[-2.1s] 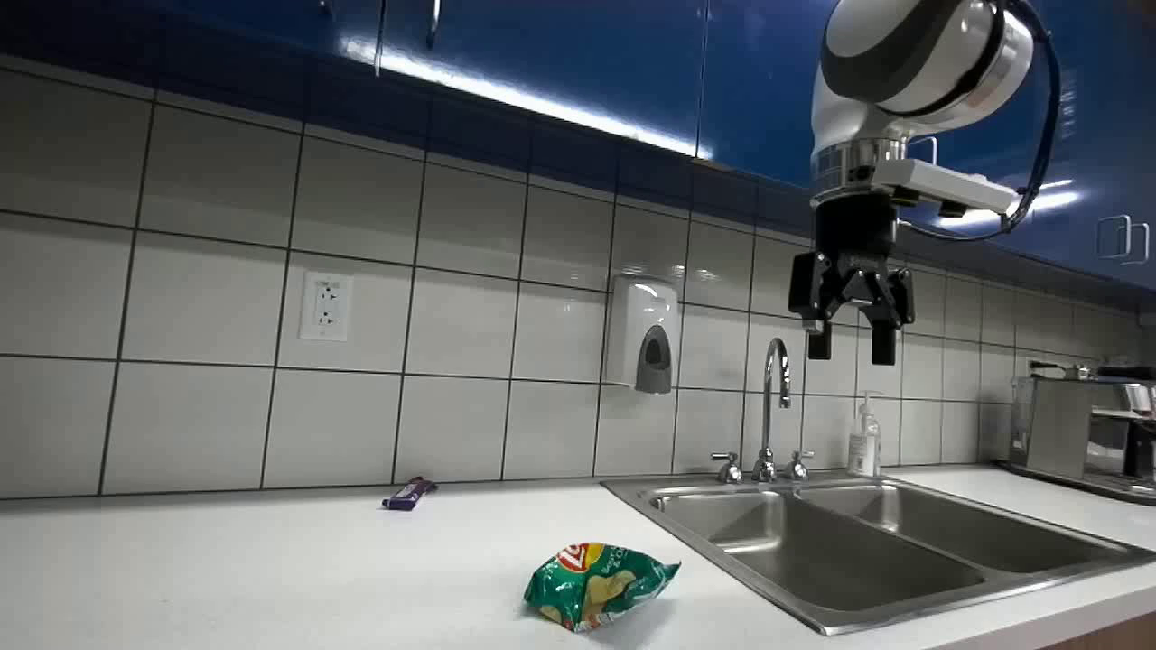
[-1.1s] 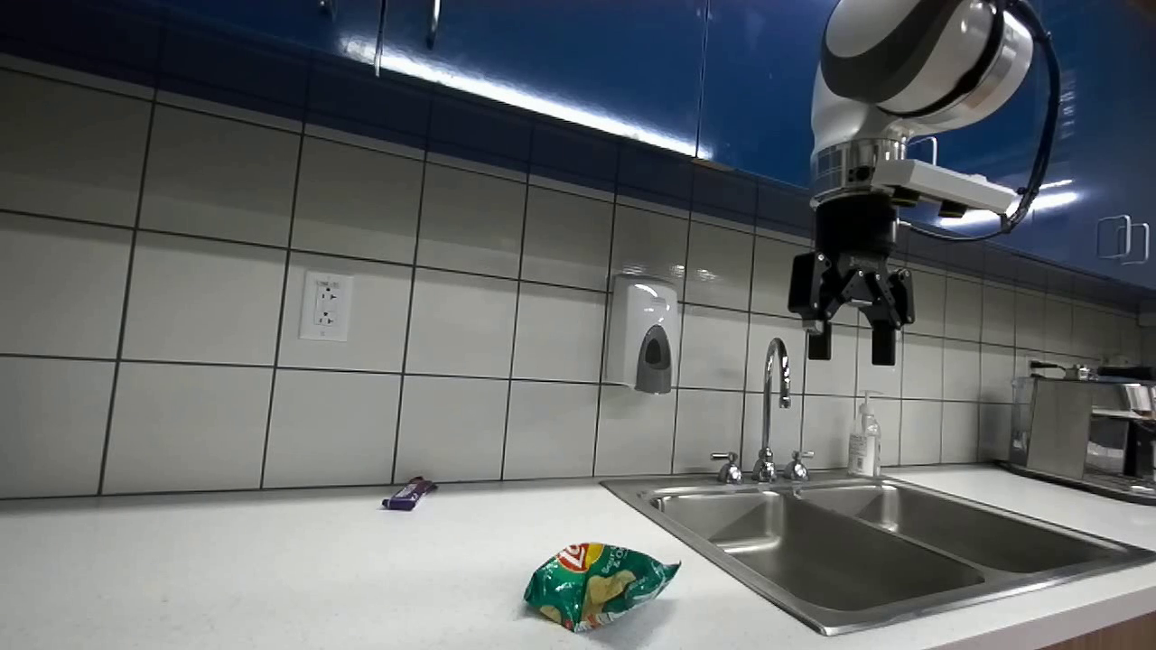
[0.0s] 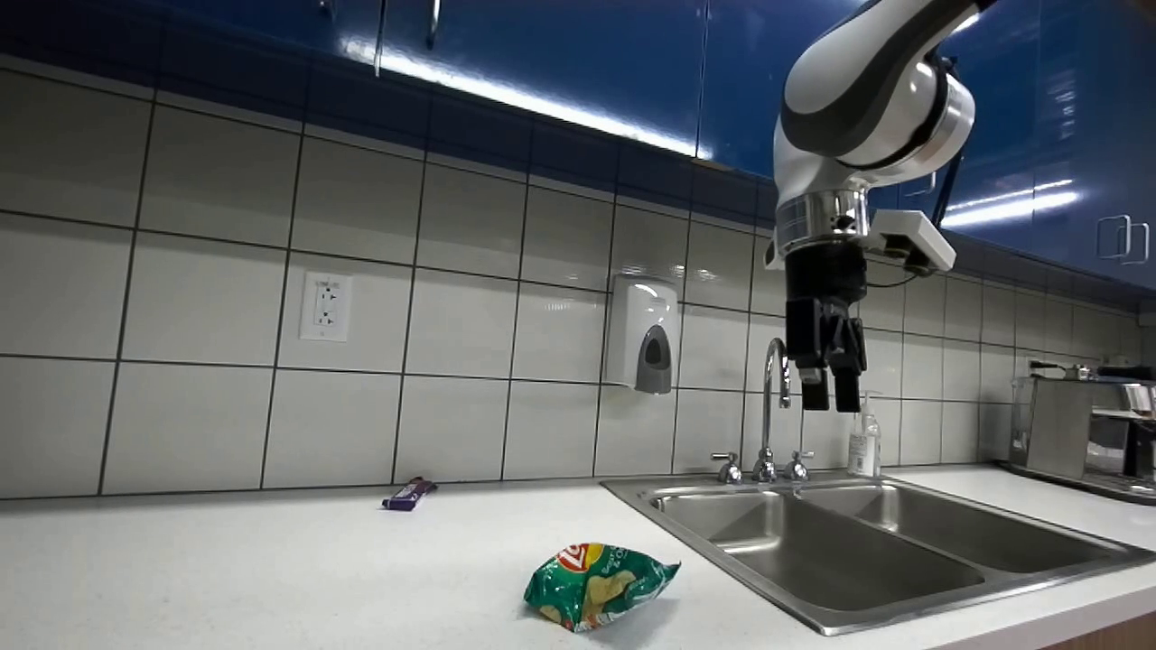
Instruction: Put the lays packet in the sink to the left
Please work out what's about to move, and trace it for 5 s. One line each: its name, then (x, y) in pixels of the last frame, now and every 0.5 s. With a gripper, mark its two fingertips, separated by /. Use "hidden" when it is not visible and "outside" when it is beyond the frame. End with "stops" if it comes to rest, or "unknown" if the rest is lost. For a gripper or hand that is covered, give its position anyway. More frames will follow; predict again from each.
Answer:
gripper: (845, 411)/(820, 410) (801, 430)/(786, 433) (737, 453)/(724, 463) (699, 491)/(686, 506) (657, 499)/(645, 518) (634, 506)/(615, 527) (631, 519)/(609, 540) (630, 530)/(608, 552) (630, 548)/(613, 567) (625, 565)/(620, 570) (621, 567)/(621, 568)

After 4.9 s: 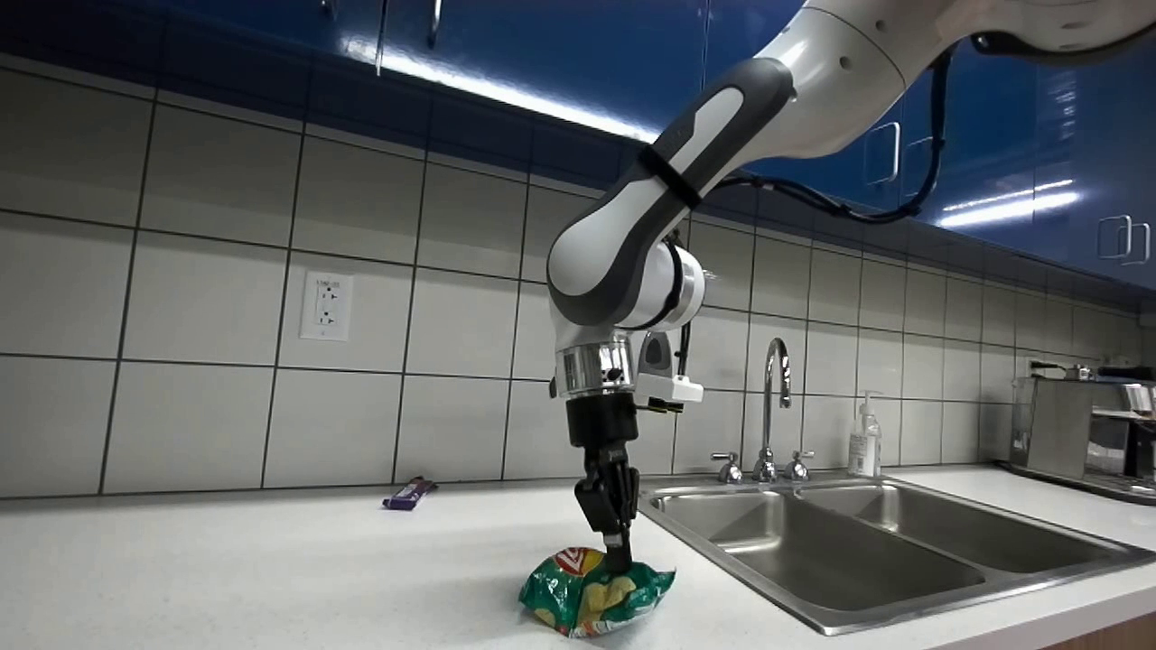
green Lays chip packet: (594, 592) (603, 578) (627, 524) (666, 509) (733, 514) (810, 514) (869, 508) (896, 509) (883, 525) (866, 547) (853, 567)
gripper: (622, 568)/(621, 568) (629, 557)/(629, 557) (651, 509)/(650, 510) (679, 490)/(678, 490) (750, 499)/(749, 499) (828, 500)/(827, 500) (884, 495)/(884, 495) (912, 496)/(912, 497) (897, 514)/(897, 514) (880, 541)/(880, 541) (862, 555)/(862, 555)

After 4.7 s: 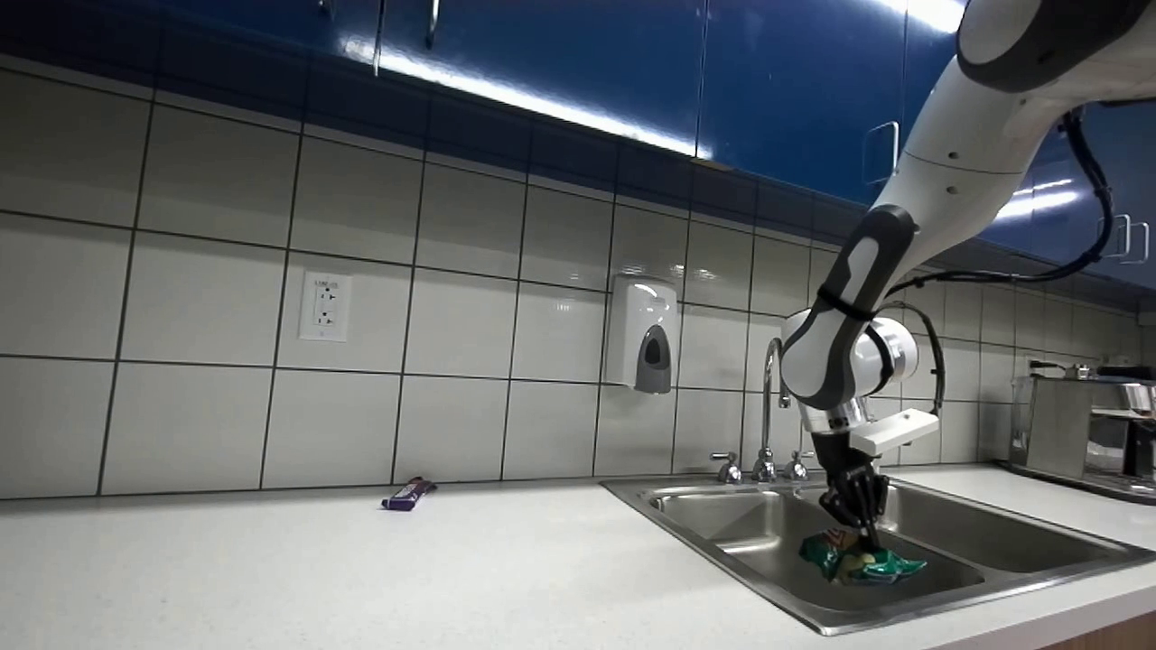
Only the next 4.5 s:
green Lays chip packet: (858, 558) (850, 576) (841, 593) (838, 599) stops
gripper: (872, 548)/(872, 548) (856, 567)/(855, 567) (852, 585)/(851, 585) (853, 584)/(847, 590) (855, 564)/(831, 584) (837, 528)/(806, 551) (813, 488)/(781, 509) (786, 468)/(750, 488) (768, 455)/(723, 473) (780, 472)/(726, 482)

